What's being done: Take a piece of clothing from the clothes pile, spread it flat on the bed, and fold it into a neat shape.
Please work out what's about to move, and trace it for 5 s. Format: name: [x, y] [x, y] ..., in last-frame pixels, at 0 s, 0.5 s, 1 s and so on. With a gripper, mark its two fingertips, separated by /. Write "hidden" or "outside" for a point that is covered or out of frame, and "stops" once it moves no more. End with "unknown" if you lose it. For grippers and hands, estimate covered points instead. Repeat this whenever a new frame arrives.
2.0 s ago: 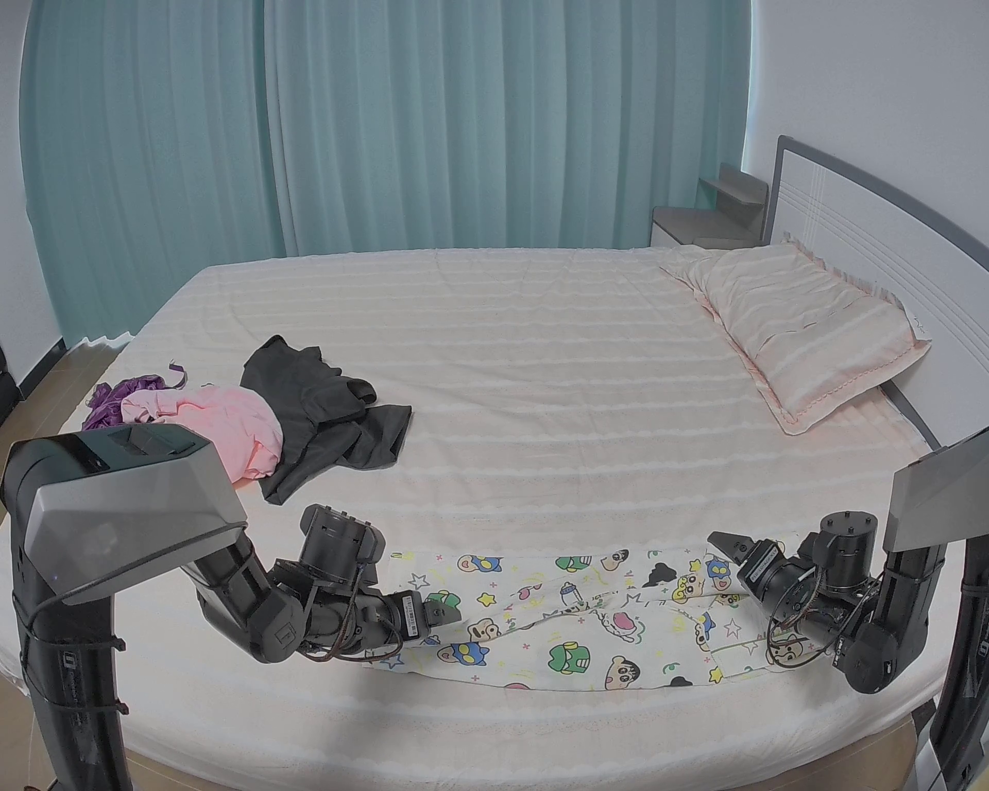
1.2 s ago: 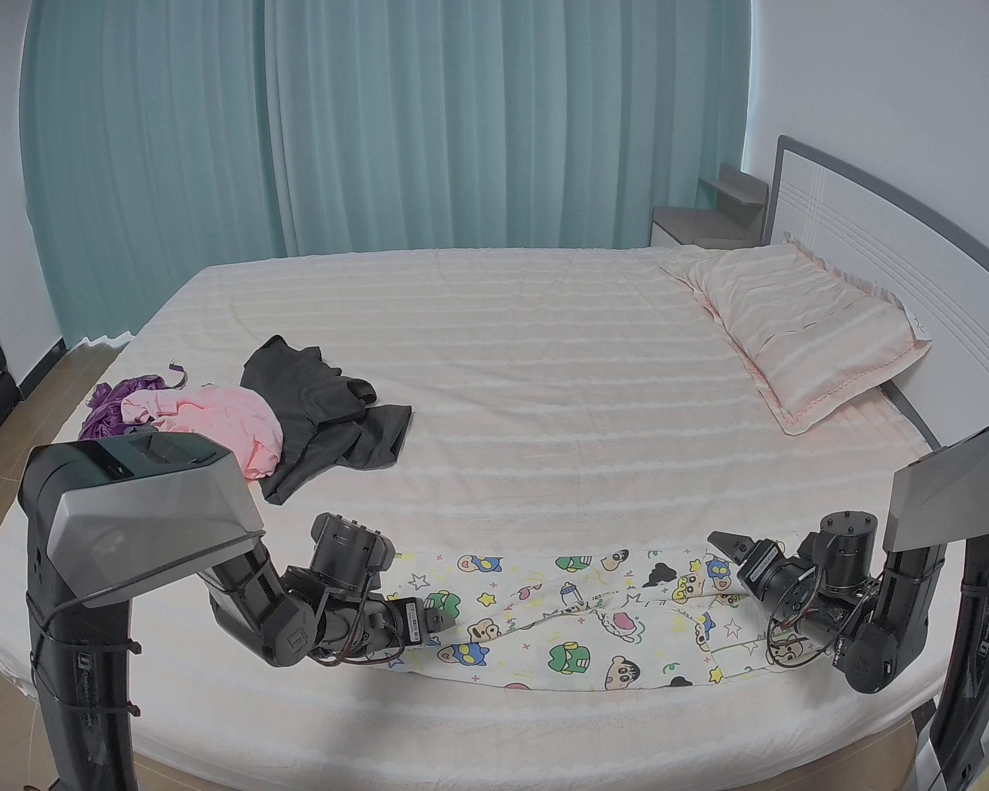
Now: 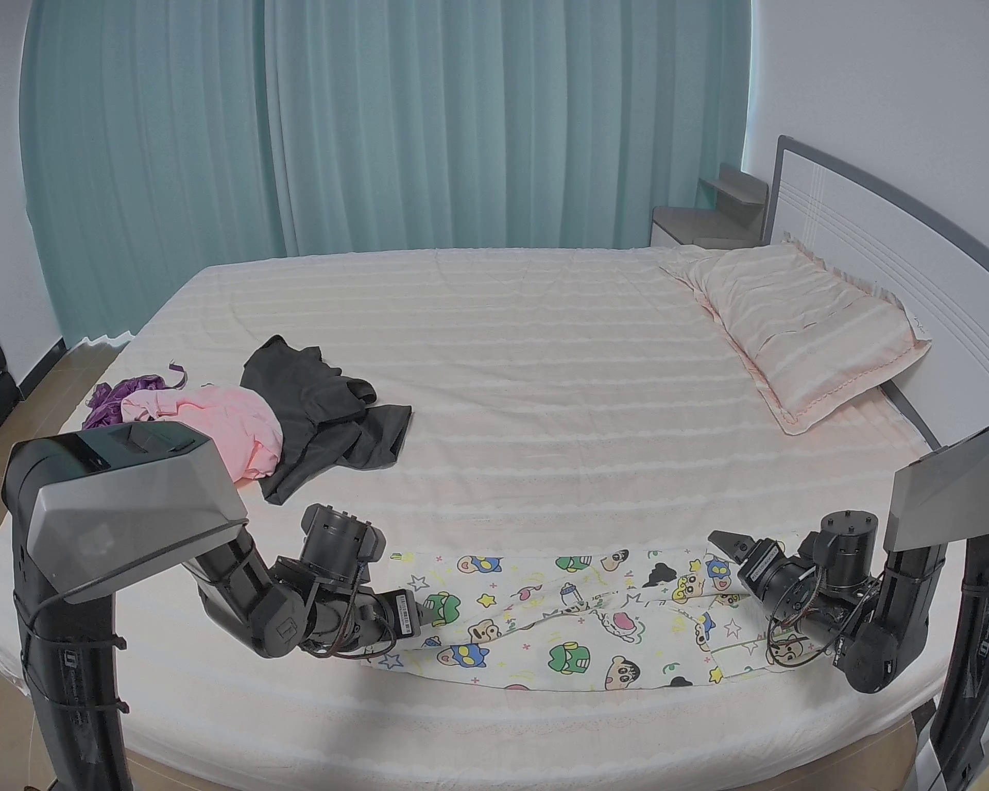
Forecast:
robot's left gripper: [383, 625]/[430, 616] [377, 623]/[446, 597] [387, 637]/[458, 619] [389, 639]/[460, 623] [392, 641]/[464, 627] [395, 647]/[466, 634] [419, 629]/[422, 628] [411, 579]/[415, 578] [412, 554]/[415, 553] [413, 520]/[416, 519] [418, 485]/[421, 484]

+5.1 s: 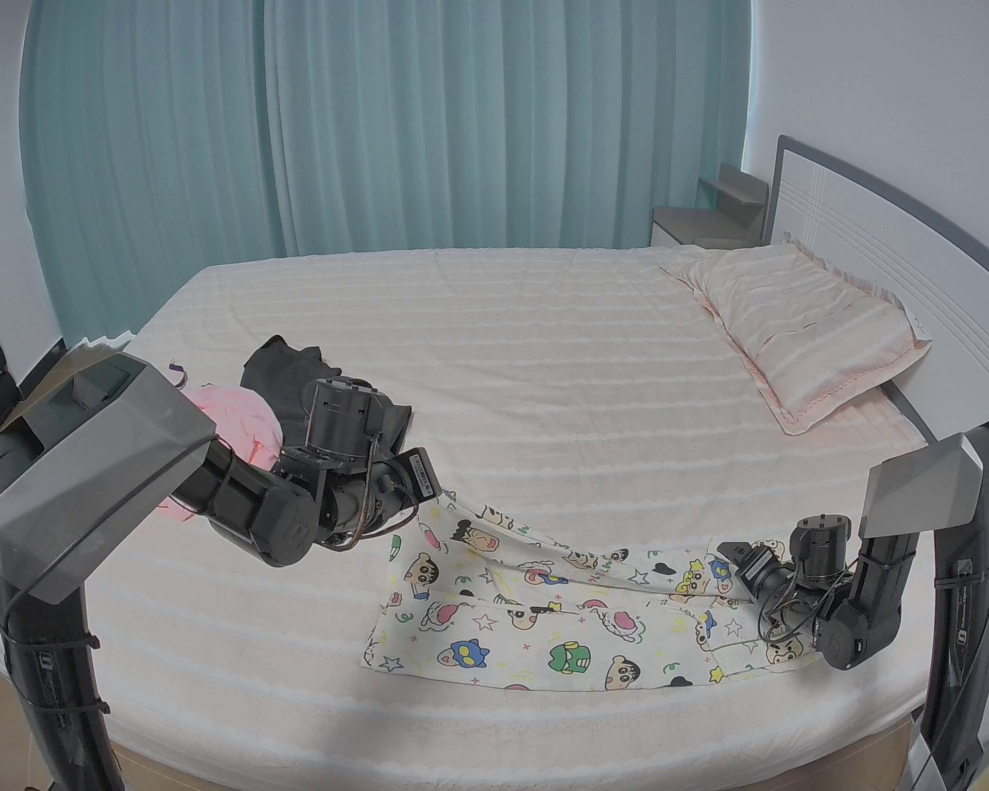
robot's left gripper: [418, 481]/[421, 479] [423, 471]/[426, 470] [415, 515]/[418, 514] [405, 571]/[408, 570] [391, 581]/[395, 580] [381, 579]/[384, 578] [348, 590]/[412, 577] [358, 564]/[420, 540] [381, 572]/[443, 559] [378, 593]/[441, 590] [388, 591]/[452, 591]

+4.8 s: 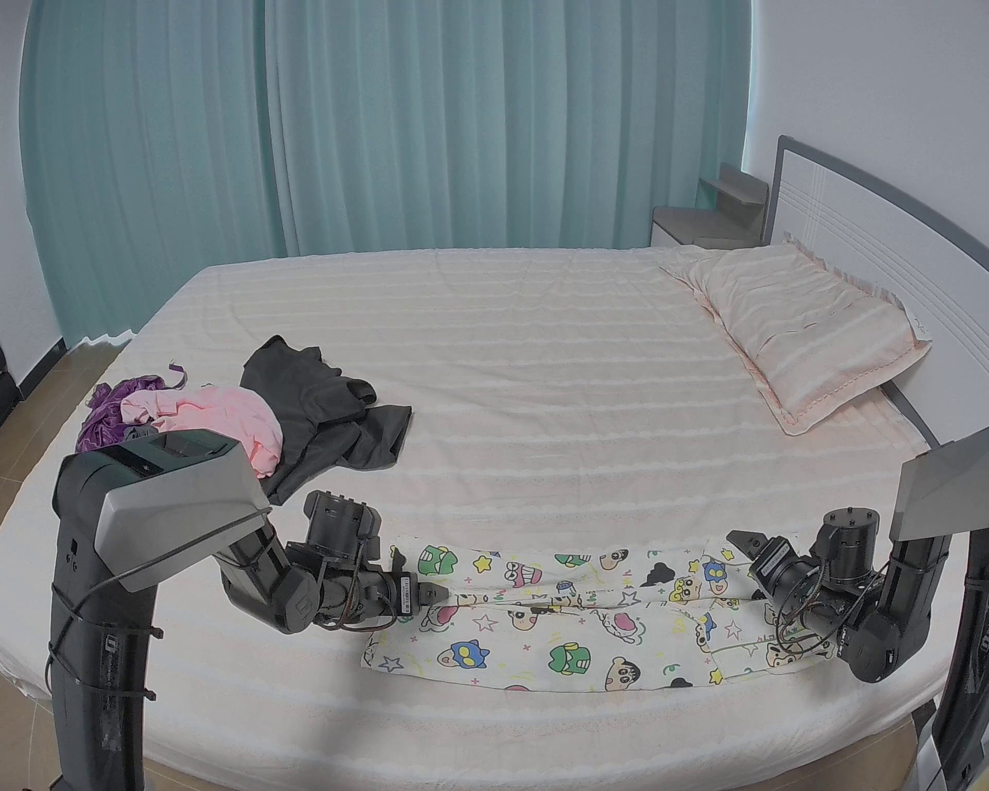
white cartoon-print pants: [598, 616] [598, 616] [598, 616] [576, 613] [545, 608] [465, 597] [393, 586] [406, 590] [441, 598] [476, 606] [479, 604]
robot's left gripper: [380, 592]/[444, 593] [398, 596]/[442, 596] [414, 605]/[418, 605] [369, 585]/[373, 585] [310, 555]/[313, 554] [216, 511]/[219, 509] [158, 457]/[161, 455] [273, 462]/[278, 460] [466, 495]/[471, 493] [532, 518]/[537, 515] [555, 533]/[559, 529]
robot's right gripper: [732, 536]/[763, 583] [732, 536]/[763, 584] [736, 536]/[767, 583] [745, 528]/[774, 576] stops

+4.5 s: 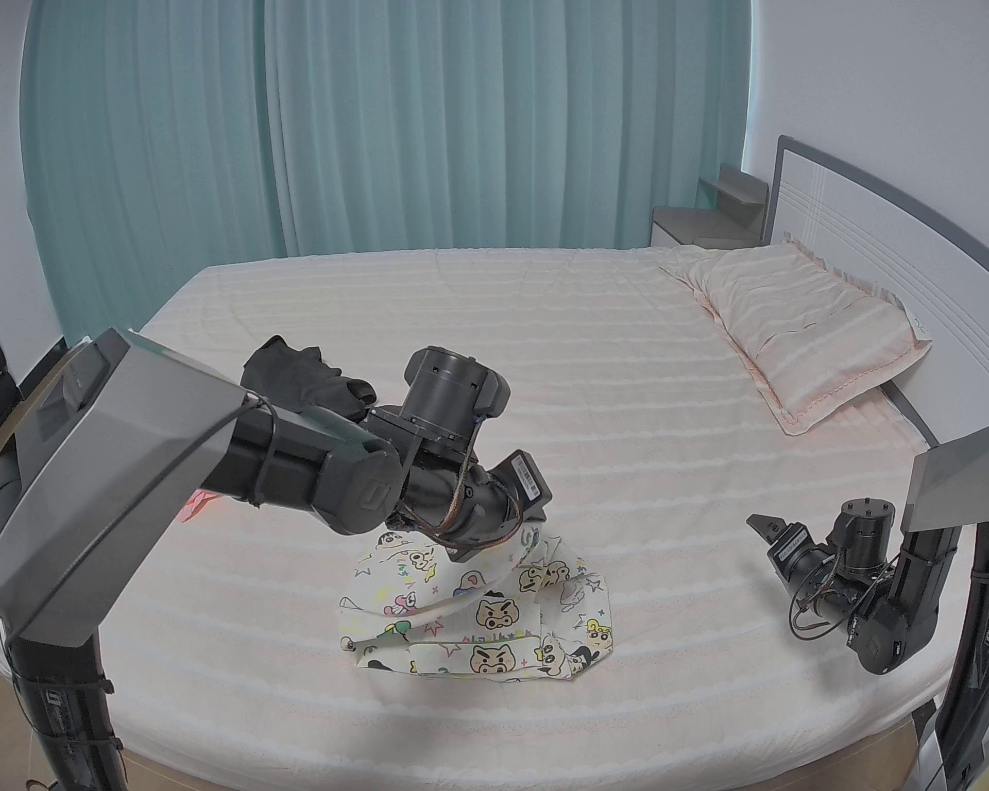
white cartoon-print pants: [476, 606] [479, 604] [482, 603] [484, 603] [484, 597] [488, 576] [506, 578] [502, 597] [498, 615] [496, 626] [496, 626]
robot's left gripper: [532, 518]/[537, 515] [555, 533]/[559, 529] [502, 597]/[568, 544] [405, 598]/[461, 536] [348, 607]/[386, 534] [338, 583]/[370, 506] [327, 577]/[354, 500] [330, 586]/[356, 510] stops
robot's right gripper: [752, 521]/[779, 570] [750, 523]/[778, 572] [749, 525]/[778, 574] [744, 528]/[773, 576] [676, 517]/[720, 552] [650, 506]/[698, 537] [616, 486]/[665, 513] [591, 496]/[643, 512] [578, 515]/[632, 525] [524, 542]/[583, 542] [505, 567]/[560, 561]

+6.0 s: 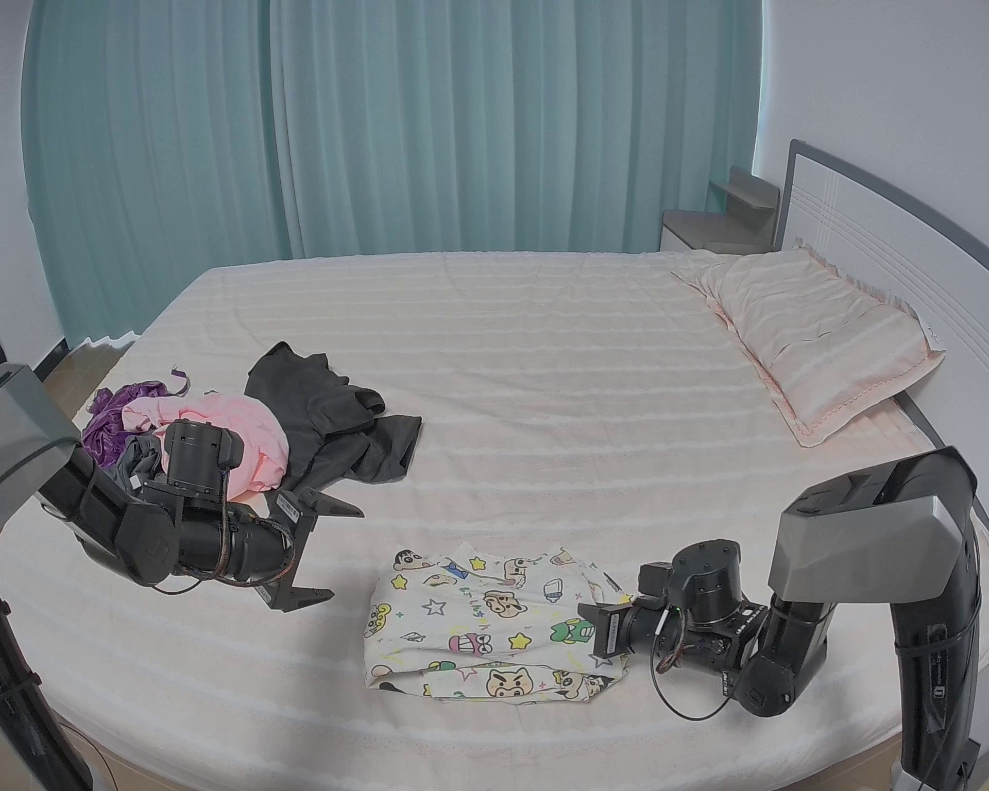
robot's right gripper: [582, 606]/[585, 605] [606, 631]/[608, 630] [580, 619]/[641, 608] [541, 551]/[599, 556] [548, 565]/[584, 568] [601, 547]/[604, 548] [607, 551]/[613, 553] [610, 567]/[662, 583] [579, 651]/[636, 651] [560, 661]/[619, 658] [599, 670]/[602, 669]

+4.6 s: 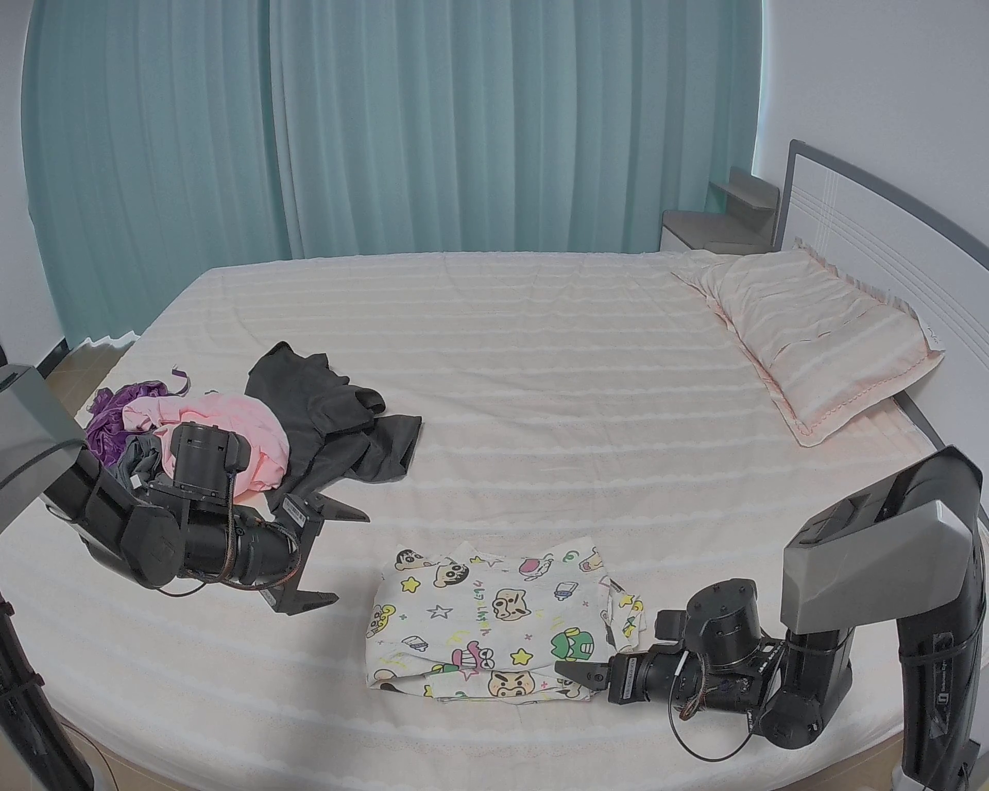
white cartoon-print pants: [501, 624] [503, 624] [505, 625] [504, 626] [504, 626] [504, 626] [504, 626] [511, 626] [571, 624] [581, 627] [589, 629]
robot's right gripper: [560, 662]/[618, 659] [604, 671]/[606, 670] [624, 684]/[627, 684] [602, 687]/[656, 677] [531, 588]/[593, 589] [498, 610]/[562, 613] [513, 573]/[575, 585] [585, 540]/[638, 571] [605, 539]/[656, 570] [635, 532]/[688, 553] [654, 551]/[679, 561]

